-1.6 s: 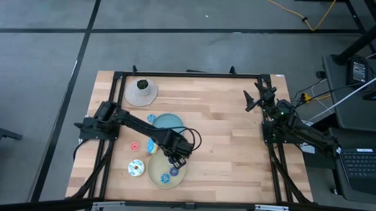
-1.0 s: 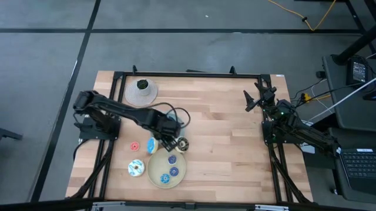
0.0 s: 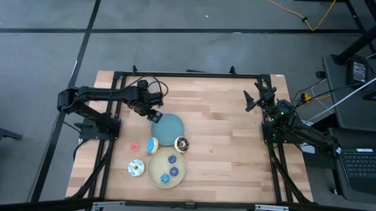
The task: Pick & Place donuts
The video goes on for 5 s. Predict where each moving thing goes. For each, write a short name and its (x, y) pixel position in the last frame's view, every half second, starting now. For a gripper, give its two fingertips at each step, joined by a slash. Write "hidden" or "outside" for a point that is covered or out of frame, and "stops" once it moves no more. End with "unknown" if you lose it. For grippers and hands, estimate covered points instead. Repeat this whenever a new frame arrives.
left gripper: (156, 120)/(147, 113) (155, 120)/(147, 113) (155, 121)/(146, 114) (156, 121)/(147, 115) (155, 121)/(147, 115) (154, 120)/(148, 115) (152, 120)/(146, 114) (145, 121)/(139, 116) (143, 133)/(139, 128) (142, 145)/(138, 139) (141, 157)/(137, 151)

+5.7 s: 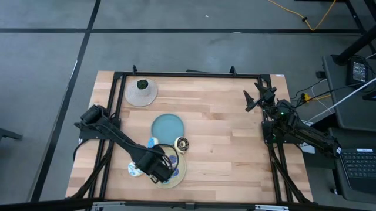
left gripper: (156, 172)/(153, 166) (162, 175)/(160, 168) (164, 169)/(161, 162) (166, 164)/(162, 158) (166, 164)/(162, 157) (166, 164)/(162, 157) (167, 164)/(161, 157) (168, 165)/(161, 156) (169, 167)/(162, 157) (166, 169)/(159, 159) (157, 174)/(150, 163)

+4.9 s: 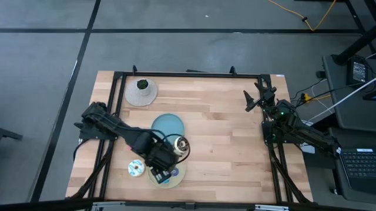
left gripper: (161, 171)/(154, 161) (143, 184)/(136, 173) (128, 187)/(122, 176) (122, 179)/(116, 168) (120, 167)/(115, 156) (126, 158)/(120, 147) (131, 149)/(125, 139) (135, 146)/(128, 136) (137, 147)/(130, 137) (137, 149)/(130, 139) (137, 151)/(131, 141)

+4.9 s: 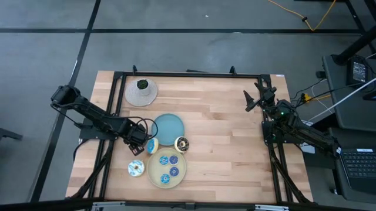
small pink donut: (135, 146) (135, 146) (135, 146) (135, 146) hidden hidden (120, 155) hidden hidden hidden hidden
left gripper: (137, 151)/(131, 141) (137, 150)/(132, 142) (136, 149)/(133, 142) (136, 149)/(133, 142) (135, 150)/(133, 143) (127, 155)/(127, 148) (116, 162)/(118, 155) (116, 169)/(118, 162) (128, 176)/(129, 169) (149, 177)/(149, 169) (163, 175)/(161, 168)

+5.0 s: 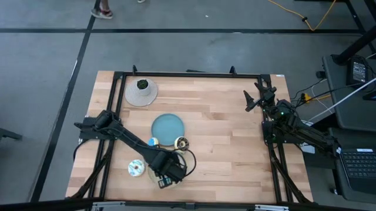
left gripper: (163, 175)/(161, 168) (164, 173)/(160, 166) (163, 172)/(159, 166) (162, 173)/(158, 167) (162, 173)/(158, 167) (164, 174)/(156, 166) (163, 174)/(155, 164) (157, 175)/(150, 164) (143, 175)/(138, 164) (127, 176)/(123, 164) (125, 170)/(124, 156)

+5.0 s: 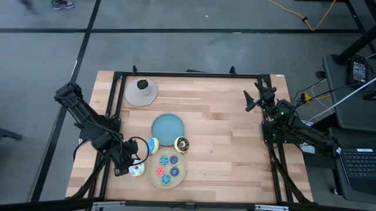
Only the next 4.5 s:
large white donut with blue drizzle: (136, 168) (136, 168) (136, 168) (136, 168) (136, 168) (137, 168) (137, 169) (140, 169) (152, 167) (159, 166)
left gripper: (125, 170)/(124, 156) (129, 170)/(127, 156) (134, 172)/(130, 156) (136, 175)/(132, 158) (137, 176)/(133, 159) (138, 176)/(134, 160) (139, 176)/(135, 161) (142, 176)/(138, 161) (154, 174)/(149, 159) (160, 173)/(156, 158)

